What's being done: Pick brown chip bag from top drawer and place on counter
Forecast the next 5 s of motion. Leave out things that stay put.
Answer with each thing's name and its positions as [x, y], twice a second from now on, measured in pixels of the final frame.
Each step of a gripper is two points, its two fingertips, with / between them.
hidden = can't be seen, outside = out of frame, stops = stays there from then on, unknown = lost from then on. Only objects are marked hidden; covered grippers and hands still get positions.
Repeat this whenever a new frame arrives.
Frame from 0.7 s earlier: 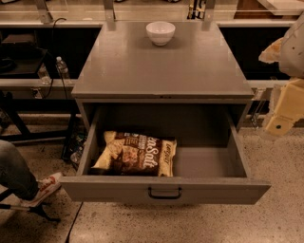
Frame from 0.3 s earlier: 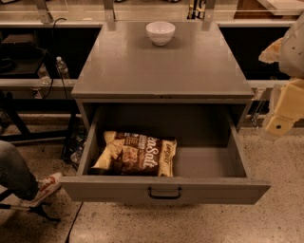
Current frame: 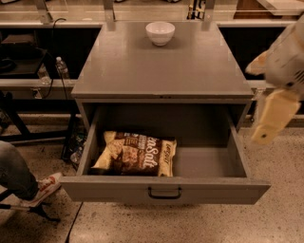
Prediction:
robot gripper: [256, 142]/[247, 70] [202, 166]/[201, 103] [179, 171]/[183, 114] [171, 167]/[178, 113] [164, 163]/[174, 112] [159, 159]/[172, 114] [152, 160]/[165, 118] [145, 163]/[157, 125] [141, 166]/[150, 134] [141, 159]/[146, 144] [143, 153]/[145, 148]

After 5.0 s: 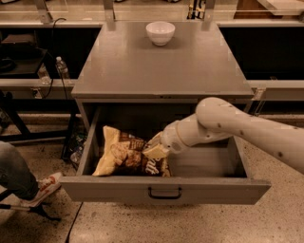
brown chip bag: [133, 156] [143, 145] [149, 137] [155, 121] [167, 88] [164, 83] [157, 68] [144, 61] [130, 54] [128, 55] [126, 56]
robot gripper: [143, 153]/[145, 148] [157, 142]/[160, 137] [164, 135]/[167, 129] [171, 120]/[173, 114] [182, 88]/[185, 82] [180, 84]/[183, 76] [171, 69]/[174, 61] [156, 59]/[158, 52] [140, 49]/[141, 43] [135, 51]/[136, 43] [132, 52]/[134, 41]

